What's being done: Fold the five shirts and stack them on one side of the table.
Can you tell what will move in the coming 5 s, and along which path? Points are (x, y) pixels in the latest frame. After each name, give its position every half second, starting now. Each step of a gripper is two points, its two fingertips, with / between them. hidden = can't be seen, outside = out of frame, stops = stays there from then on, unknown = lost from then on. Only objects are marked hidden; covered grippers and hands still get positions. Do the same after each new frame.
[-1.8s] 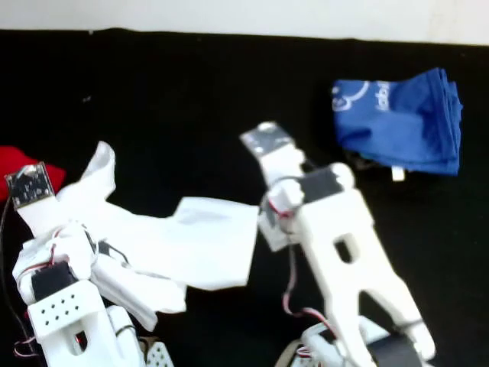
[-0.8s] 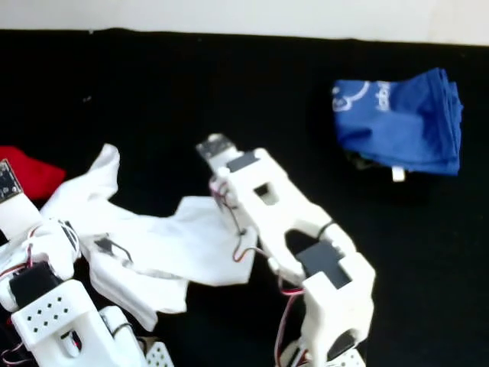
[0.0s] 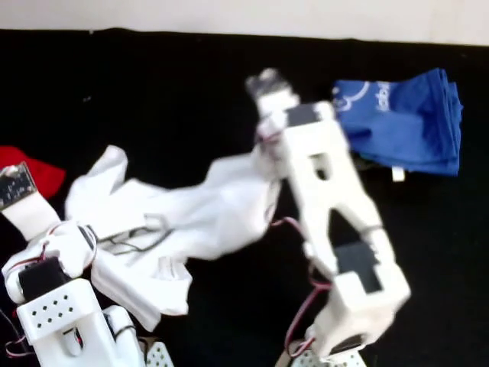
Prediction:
white printed T-shirt: (164, 226) (241, 197) (241, 199) (242, 201) (242, 203) (242, 203) (245, 180) (266, 133) (254, 148) (248, 182) (224, 163)
left gripper: (91, 239)/(76, 246) (101, 209)/(86, 217) (166, 195)/(144, 197) (232, 180)/(203, 177) (246, 193)/(218, 182) (228, 176)/(217, 173) (152, 122)/(145, 121) (91, 86)/(83, 87) (33, 105)/(23, 104) (32, 121)/(21, 120) (84, 99)/(77, 99)
right gripper: (267, 160)/(274, 157) (338, 98)/(347, 94) (343, 102)/(351, 99) (347, 107)/(355, 103) (348, 108)/(356, 104) (348, 110)/(356, 106) (354, 77)/(363, 73) (402, 28)/(417, 27) (441, 51)/(463, 53) (442, 78)/(459, 81) (337, 32)/(347, 29)

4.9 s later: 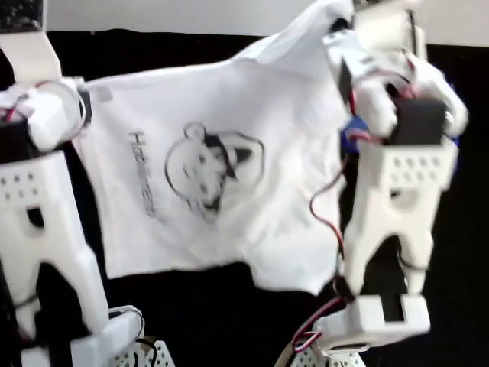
white printed T-shirt: (224, 161) (222, 173) (221, 185) (220, 195) stops
left gripper: (83, 93)/(75, 93) (90, 120)/(83, 120) (98, 147)/(91, 147) (104, 176)/(97, 176) (106, 201)/(99, 201) (107, 205)/(99, 205) (109, 190)/(99, 190) (110, 175)/(99, 176) (95, 158)/(81, 161) (91, 172)/(77, 177) (111, 218)/(100, 222)
right gripper: (339, 23)/(349, 20) (329, 68)/(338, 65) (319, 113)/(327, 110) (312, 161)/(320, 159) (311, 199)/(318, 197) (308, 200)/(316, 197) (298, 178)/(309, 175) (289, 156)/(302, 153) (292, 133)/(306, 130) (294, 142)/(310, 137) (275, 205)/(292, 197)

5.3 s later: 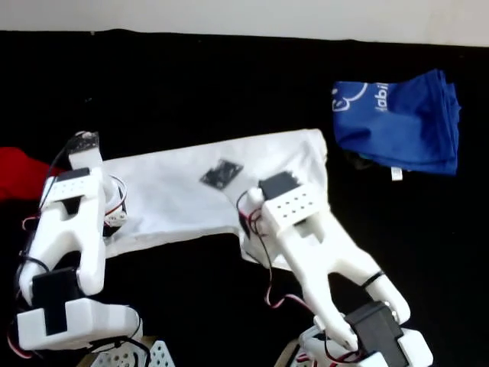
white printed T-shirt: (218, 197) (218, 199) (218, 197) (214, 194) (204, 188) (198, 184) (198, 184) (198, 184) (198, 184) (196, 184) (178, 185)
left gripper: (113, 232)/(105, 234) (112, 232)/(104, 233) (112, 232)/(104, 233) (112, 232)/(104, 233) (112, 232)/(104, 233) (112, 232)/(104, 233) (109, 225)/(98, 228) (105, 214)/(86, 220) (107, 212)/(81, 217) (112, 213)/(86, 216) (87, 204)/(78, 206)
right gripper: (258, 249)/(275, 239) (260, 266)/(271, 258) (260, 255)/(267, 250) (277, 225)/(284, 221) (278, 174)/(286, 171) (280, 144)/(289, 141) (279, 163)/(291, 158) (279, 181)/(292, 176) (288, 165)/(300, 160) (292, 174)/(304, 167) (293, 201)/(305, 194)

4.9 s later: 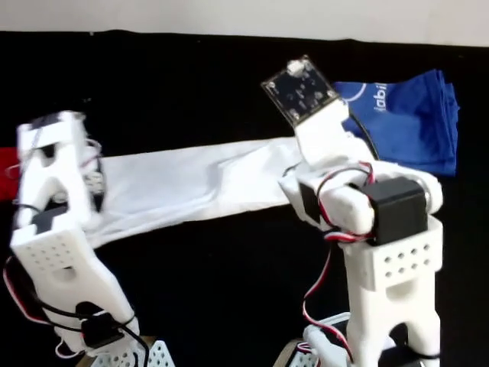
white printed T-shirt: (186, 185) (157, 186) (182, 180) (213, 174) (217, 174) (217, 175) stops
left gripper: (99, 209)/(89, 212) (69, 181)/(61, 184) (155, 160)/(147, 159) (243, 165)/(236, 162) (249, 157)/(241, 154) (224, 151)/(212, 148) (253, 178)/(243, 174) (257, 177)/(248, 172) (238, 161)/(229, 158) (245, 147)/(235, 144) (258, 151)/(248, 147)
right gripper: (292, 193)/(304, 186) (304, 233)/(316, 227) (333, 262)/(344, 261) (346, 272)/(356, 272) stops

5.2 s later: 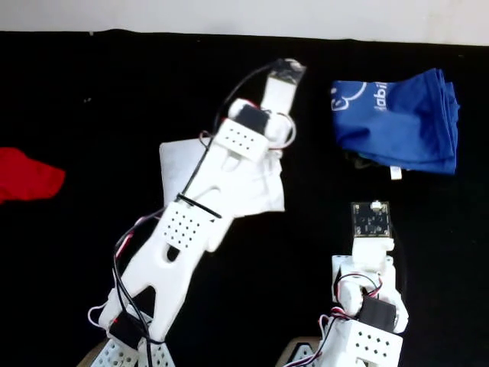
white printed T-shirt: (221, 178) (221, 178) (221, 178) (221, 178) (221, 178) (221, 178) (221, 178) (221, 178) (225, 175) (231, 169) (253, 154)
left gripper: (264, 158)/(255, 154) (268, 157)/(258, 152) (222, 143)/(211, 140) (155, 186)/(144, 187) (129, 237)/(120, 240) (131, 248)/(123, 252) stops
right gripper: (348, 270)/(358, 270) (348, 270)/(358, 270) (348, 270)/(358, 270) (348, 270)/(358, 270) (345, 263)/(355, 262) (324, 239)/(339, 238) (293, 207)/(315, 206) (261, 176)/(290, 173) (253, 161)/(280, 159) (262, 158)/(279, 156) (284, 144)/(293, 143)

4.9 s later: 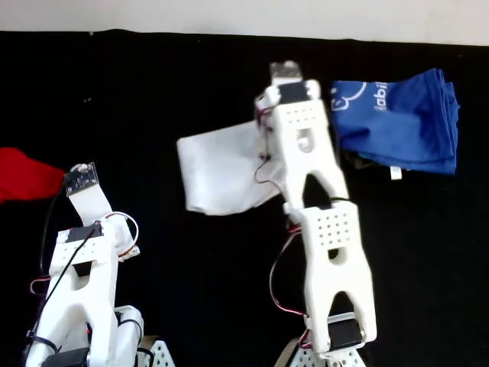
white printed T-shirt: (236, 164) (321, 110) (349, 101) (362, 103) (384, 108) (397, 114) (397, 119) (397, 119) (403, 121) stops
right gripper: (269, 155)/(278, 154) (342, 97)/(351, 98) (368, 86)/(377, 87) (382, 86)/(391, 87) (407, 94)/(416, 96) (426, 100)/(436, 102) (432, 97)/(443, 99) (423, 111)/(440, 113) (442, 120)/(455, 122) (449, 105)/(464, 108) (426, 96)/(443, 99)

